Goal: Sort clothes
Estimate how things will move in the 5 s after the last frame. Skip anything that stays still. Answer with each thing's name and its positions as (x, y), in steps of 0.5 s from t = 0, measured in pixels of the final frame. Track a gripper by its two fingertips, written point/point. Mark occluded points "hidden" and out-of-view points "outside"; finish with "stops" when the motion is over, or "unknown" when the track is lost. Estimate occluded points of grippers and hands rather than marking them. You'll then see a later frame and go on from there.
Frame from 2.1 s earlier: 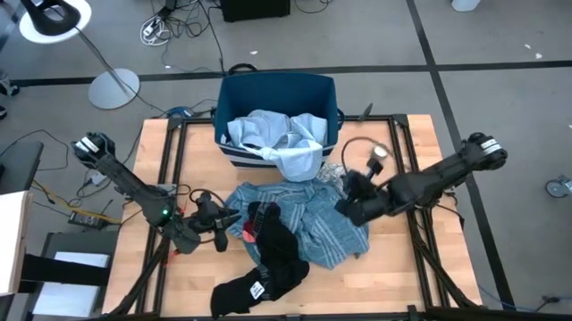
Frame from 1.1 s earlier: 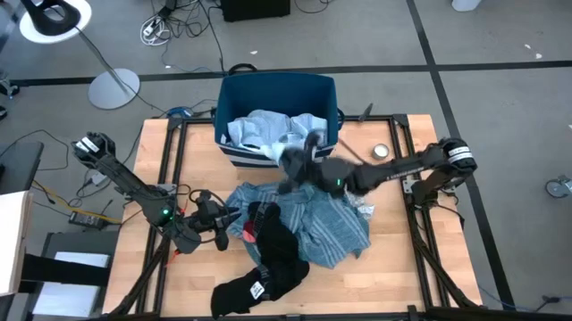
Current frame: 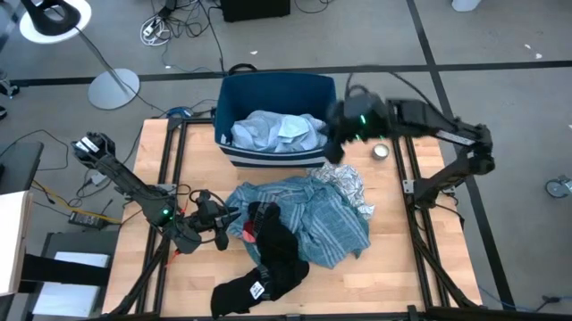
black underwear with grey waistband: (274, 235) (274, 235) (274, 235) (276, 220) (280, 158) (292, 117) (294, 123) (293, 136) stops
robot's left gripper: (239, 209)/(241, 214) (239, 212)/(241, 217) (244, 219)/(245, 225) (244, 219)/(245, 225) (244, 219)/(245, 225) (244, 219)/(245, 225) (244, 219)/(245, 225) (244, 222)/(245, 227) (246, 224)/(247, 227) (251, 225)/(251, 225) (250, 220)/(251, 221)
robot's right gripper: (318, 133)/(318, 133) (305, 202)/(306, 199) (277, 217)/(277, 206) (272, 191)/(272, 191) (282, 113)/(282, 113) (300, 48)/(300, 47) (298, 87)/(300, 85) (327, 116)/(331, 109) (344, 155)/(346, 147) (336, 183)/(338, 176) (324, 201)/(325, 194)

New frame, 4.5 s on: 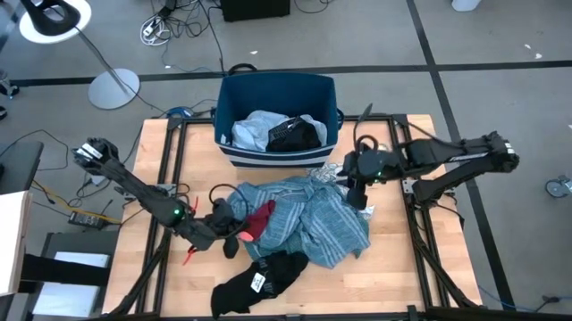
red sock: (256, 221) (256, 221) (256, 221) (256, 221) (256, 221) (256, 221) (256, 221) (256, 221) (257, 217) (268, 162) (265, 142)
robot's left gripper: (251, 225)/(251, 225) (250, 220)/(251, 221) (243, 210)/(247, 217) (241, 224)/(246, 229) (250, 228)/(250, 228) (258, 216)/(259, 217) (266, 207)/(268, 215) (262, 202)/(264, 209) (261, 204)/(261, 204) (267, 146)/(267, 146) (256, 88)/(258, 91)
robot's right gripper: (336, 183)/(338, 176) (324, 201)/(325, 194) (321, 206)/(321, 200) stops

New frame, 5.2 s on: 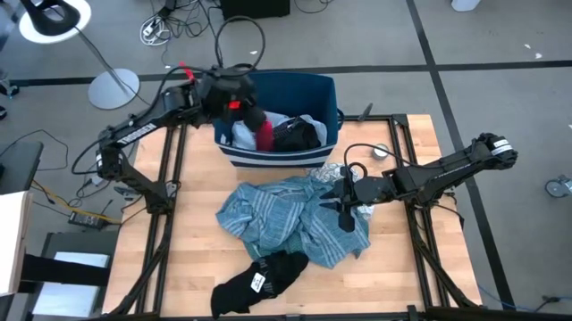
robot's left gripper: (252, 90)/(258, 96) (245, 151)/(249, 159) (246, 218)/(248, 227) (253, 248)/(254, 256) (260, 257)/(260, 265) (264, 260)/(264, 268) (264, 268)/(264, 271) (265, 262)/(265, 262) (258, 262)/(259, 270) (261, 280)/(261, 280) (262, 270)/(262, 270)
robot's right gripper: (320, 205)/(321, 198) (321, 204)/(322, 198) (321, 204)/(321, 197) (321, 207)/(321, 200) (319, 207)/(319, 201) (319, 207)/(319, 201) (319, 207)/(319, 201) (318, 206)/(318, 199) (318, 207)/(319, 201) (318, 207)/(318, 201) (321, 217)/(320, 210)

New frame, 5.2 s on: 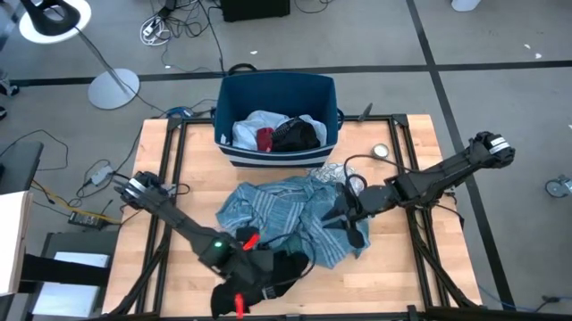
black garment with white label: (258, 283) (258, 283) (258, 283) (258, 283) (258, 283) (256, 281) (283, 237) (273, 132) (279, 136) (286, 139) (287, 139)
robot's left gripper: (259, 263)/(259, 263) (259, 236)/(259, 236) (260, 233)/(260, 233) (253, 224)/(253, 224) (254, 223)/(254, 223) (255, 223)/(255, 223) (255, 221)/(255, 221) (256, 210)/(256, 210) stops
robot's right gripper: (323, 228)/(321, 221) (303, 256)/(300, 249) (296, 265)/(293, 257) (291, 251)/(289, 244) (292, 258)/(290, 248) (288, 250)/(288, 249) (283, 196)/(283, 196) (276, 92)/(276, 92) (289, 76)/(289, 76) (287, 124)/(289, 119) (310, 100)/(315, 89)

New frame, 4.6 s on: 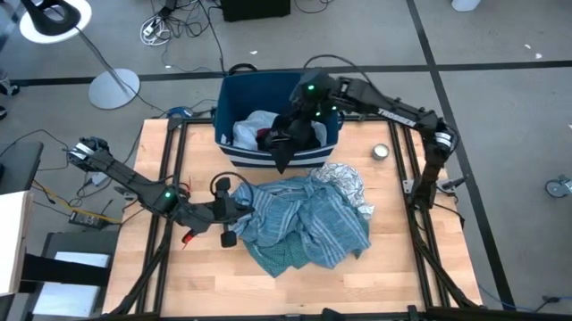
blue striped shirt: (299, 218) (299, 218) (299, 218) (299, 218) (299, 218) (299, 218) (299, 218) (299, 218) (299, 218) (300, 212) (298, 196)
robot's right gripper: (288, 122)/(291, 115) (309, 105)/(314, 95) (280, 126)/(281, 125) (287, 136)/(287, 135) (294, 112)/(294, 112) (321, 125)/(321, 125) (333, 179)/(333, 173) (305, 215)/(302, 203) (283, 220)/(280, 212) (285, 189)/(285, 189) (291, 143)/(291, 143)

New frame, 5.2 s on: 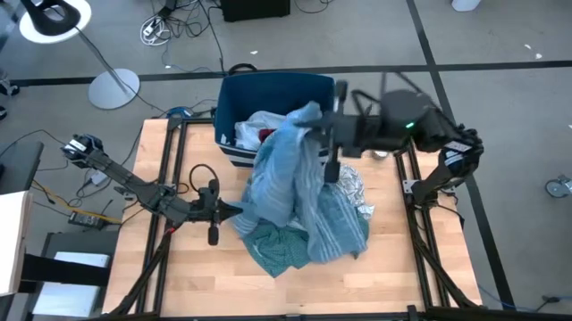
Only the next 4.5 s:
blue striped shirt: (298, 189) (290, 173) (282, 156) (285, 177) (285, 181) (285, 181) (285, 181) (285, 181) (275, 177) (266, 163)
robot's right gripper: (292, 125)/(292, 125) (305, 69)/(305, 69) (268, 37)/(268, 37) (288, 95)/(289, 95) (301, 96)/(307, 90) (337, 138)/(341, 127) (331, 181)/(335, 171) (311, 201)/(314, 193) (297, 195)/(298, 195) (278, 112)/(278, 112)

